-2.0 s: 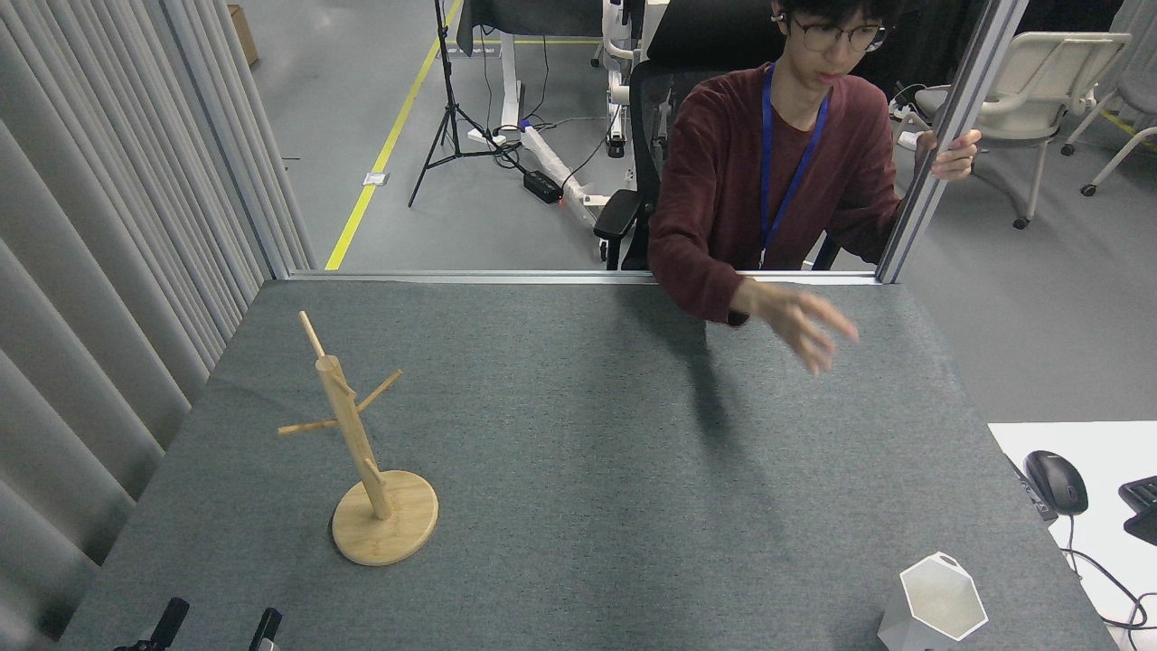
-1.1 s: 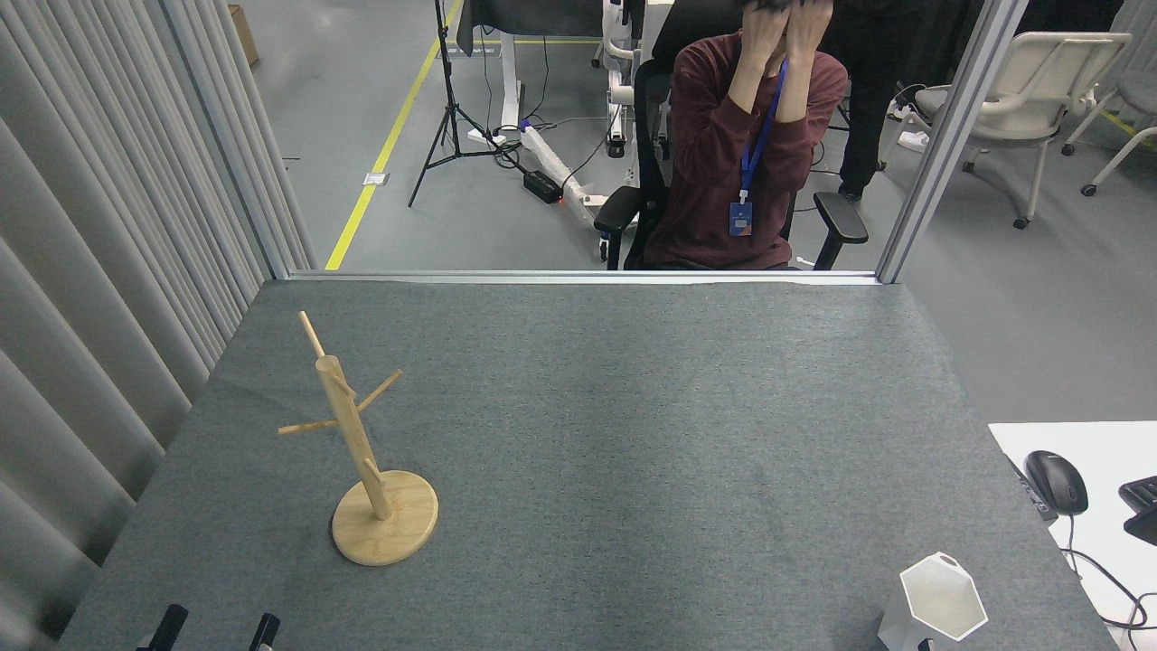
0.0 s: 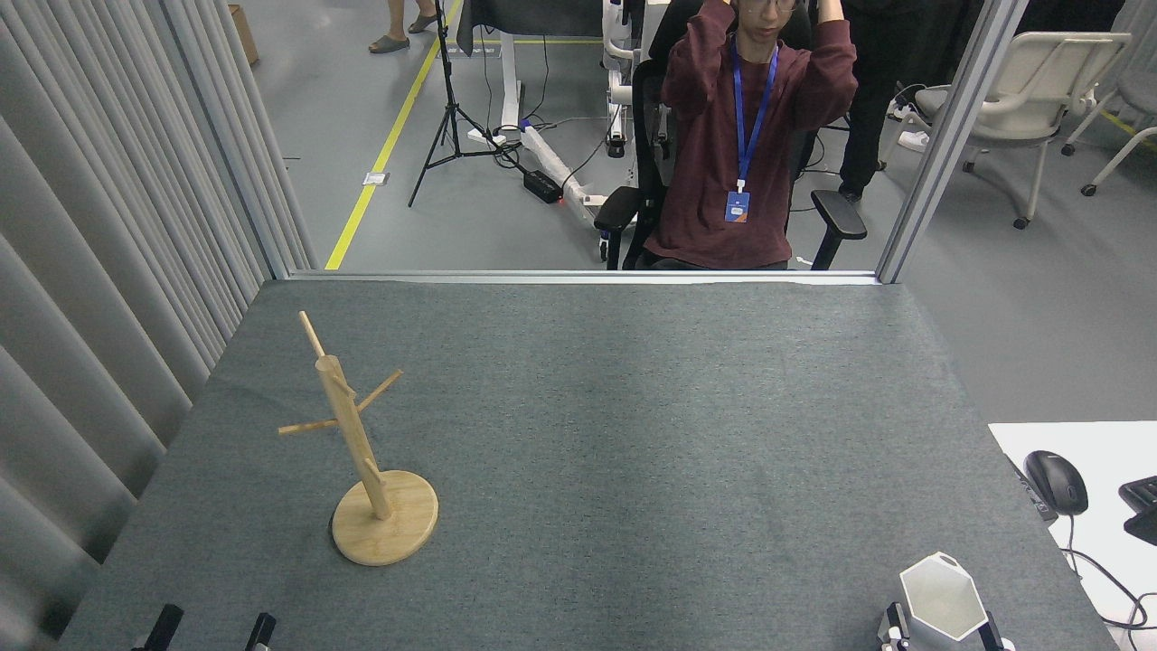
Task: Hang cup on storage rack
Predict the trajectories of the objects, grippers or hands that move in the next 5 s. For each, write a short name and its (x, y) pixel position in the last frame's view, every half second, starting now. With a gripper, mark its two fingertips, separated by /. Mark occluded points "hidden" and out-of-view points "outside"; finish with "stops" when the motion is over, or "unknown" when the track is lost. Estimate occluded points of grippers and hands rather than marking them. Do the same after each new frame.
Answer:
white hexagonal cup: (933, 606) (929, 593) (928, 509) (745, 480) (595, 505) (536, 541) (519, 556) (488, 579) (484, 580) (490, 579) (495, 581)
robot's left gripper: (181, 602)/(265, 609) (184, 600)/(268, 607) (378, 569)/(453, 605) (484, 582)/(554, 632) (476, 581)/(548, 627) (467, 575)/(541, 618) (461, 559)/(538, 602) (467, 558)/(544, 602) (483, 557)/(537, 588) (505, 559)/(524, 570) (509, 559)/(528, 571)
robot's right gripper: (974, 611)/(893, 606) (944, 591)/(897, 589) (947, 506)/(898, 502) (769, 457)/(720, 458) (613, 498)/(552, 518) (555, 530)/(497, 555) (540, 545)/(482, 572) (507, 566)/(448, 598) (500, 570)/(441, 603) (522, 569)/(431, 620) (528, 553)/(434, 606)

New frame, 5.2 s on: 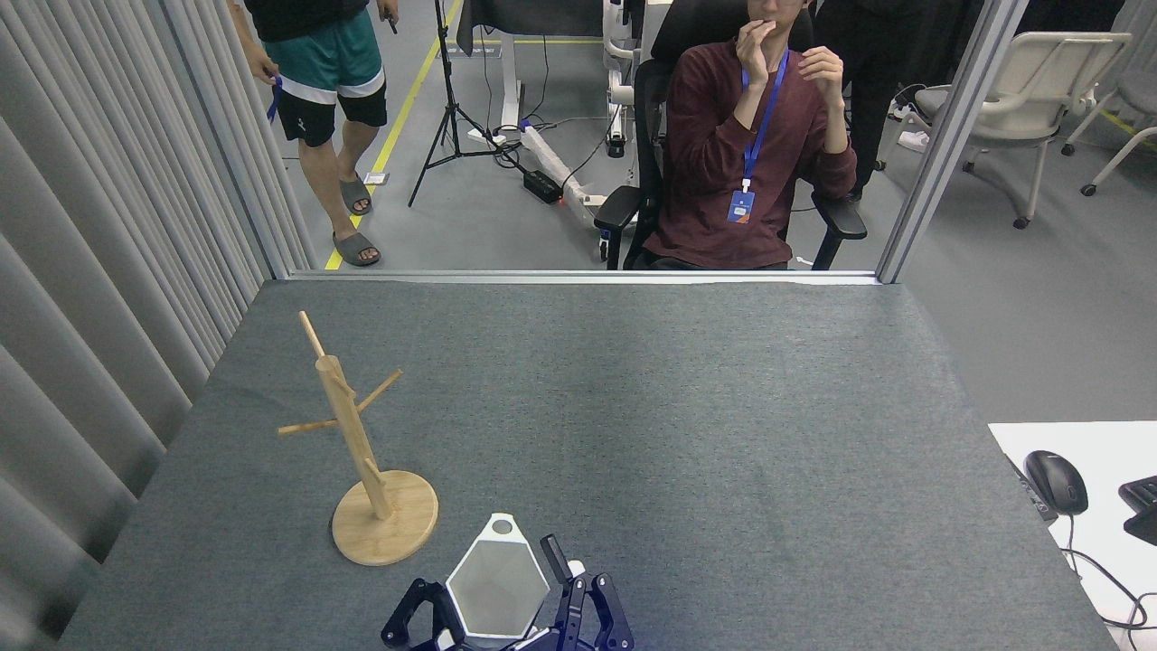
white hexagonal cup: (497, 582) (479, 575) (375, 553) (297, 518) (268, 484) (300, 464) (320, 460) (315, 460) (318, 469) stops
robot's left gripper: (509, 562)/(529, 573) (490, 556)/(510, 567) (391, 533)/(413, 541) (249, 501)/(276, 505) (256, 461)/(283, 466) (288, 442)/(315, 448) (281, 438)/(360, 459) (276, 440)/(357, 460) (278, 464)/(358, 484) (272, 520)/(352, 540) (221, 595)/(304, 597)
robot's right gripper: (535, 537)/(438, 589) (849, 486)/(769, 474) (949, 598)/(866, 590) (953, 599)/(869, 591) (953, 600)/(869, 591) (954, 595)/(870, 586) (955, 595)/(871, 585) (956, 595)/(872, 586) (956, 594)/(872, 585) (957, 593)/(873, 584) (953, 609)/(868, 604)

